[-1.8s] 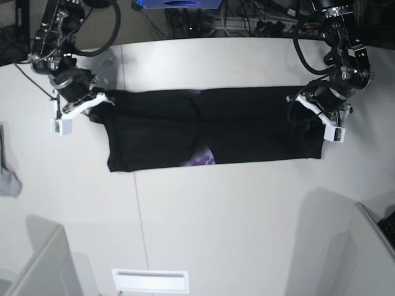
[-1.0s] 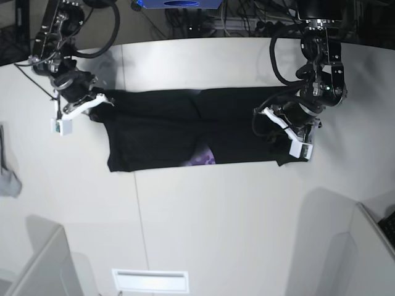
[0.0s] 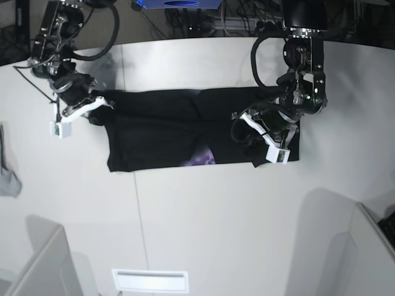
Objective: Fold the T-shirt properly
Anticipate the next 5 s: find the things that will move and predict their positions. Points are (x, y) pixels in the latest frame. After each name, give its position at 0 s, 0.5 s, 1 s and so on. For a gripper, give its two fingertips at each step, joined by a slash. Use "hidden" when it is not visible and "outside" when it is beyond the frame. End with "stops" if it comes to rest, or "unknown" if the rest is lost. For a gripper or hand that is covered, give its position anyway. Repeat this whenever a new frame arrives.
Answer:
robot's left gripper: (241, 144)/(239, 144) (235, 141)/(233, 140) (236, 143)/(233, 143) (232, 141)/(211, 138) (241, 144)/(219, 139) (340, 113)/(340, 113) (342, 100)/(342, 100) (326, 107)/(325, 107) (325, 105)/(325, 105) (311, 111)/(310, 111) (282, 125)/(281, 125)
robot's right gripper: (99, 128)/(99, 128) (100, 130)/(100, 130) (100, 130)/(100, 130) (100, 130)/(100, 130) (99, 135)/(99, 135) (115, 154)/(95, 148) (122, 146)/(104, 139) (133, 141)/(114, 137) (109, 145)/(91, 139) (135, 140)/(118, 137) (121, 141)/(119, 141)

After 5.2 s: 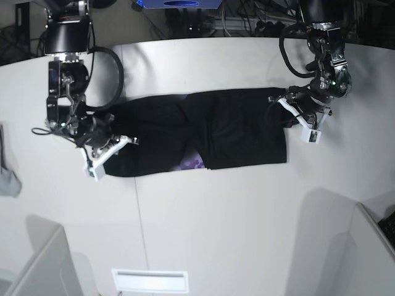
black T-shirt with colorful print: (197, 131) (213, 131) (223, 133) (218, 139) (221, 140) (224, 141) (227, 141) (229, 141) (230, 140) stops
robot's left gripper: (280, 126)/(280, 126) (289, 125)/(289, 125) (274, 125)/(274, 125) (257, 137)/(257, 137) (264, 142)/(264, 142) (303, 131)/(303, 131) (342, 115)/(342, 115) (347, 110)/(347, 110) (347, 110)/(347, 110) (356, 110)/(356, 110) (357, 110)/(357, 110)
robot's right gripper: (129, 153)/(127, 152) (166, 152)/(164, 151) (193, 157)/(191, 156) (200, 162)/(198, 161) (206, 170)/(203, 169) (226, 168)/(224, 168) (244, 164)/(242, 164) (250, 166)/(247, 166) (254, 155)/(235, 154) (277, 135)/(258, 140) (312, 116)/(295, 130)

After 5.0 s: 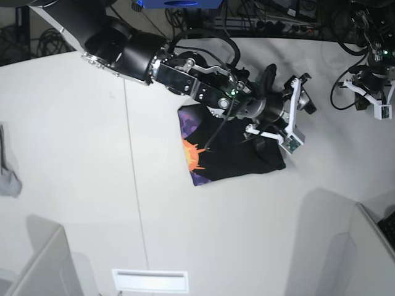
black T-shirt with colorful print: (230, 137) (230, 137) (230, 137) (230, 137) (219, 128) (208, 119) (197, 112) (187, 111) (180, 111) (181, 113) (182, 113)
robot's left gripper: (357, 110)/(357, 110) (323, 118)/(323, 118) (293, 146)/(271, 149) (263, 141)/(251, 146) (244, 136)/(241, 136) (210, 136)/(207, 133) (195, 137)/(194, 132) (176, 132)/(176, 127) (172, 134)/(172, 129) (172, 170)/(173, 136) (226, 208)/(211, 178)
robot's right gripper: (312, 116)/(295, 130) (187, 164)/(187, 164) (152, 137)/(152, 137) (131, 134)/(131, 134) (98, 129)/(98, 129) (76, 121)/(76, 121) (67, 103)/(67, 103) (68, 102)/(68, 102) (68, 104)/(68, 104) (68, 104)/(68, 104) (75, 108)/(75, 108)

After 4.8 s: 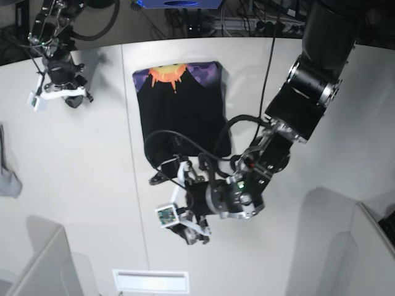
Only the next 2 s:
robot's left gripper: (167, 220)/(155, 183) (278, 157)/(278, 157) (291, 94)/(291, 94) (292, 12)/(292, 12) outside
robot's right gripper: (72, 109)/(72, 109) (84, 101)/(84, 101) (88, 75)/(88, 75) (92, 8)/(92, 8) outside

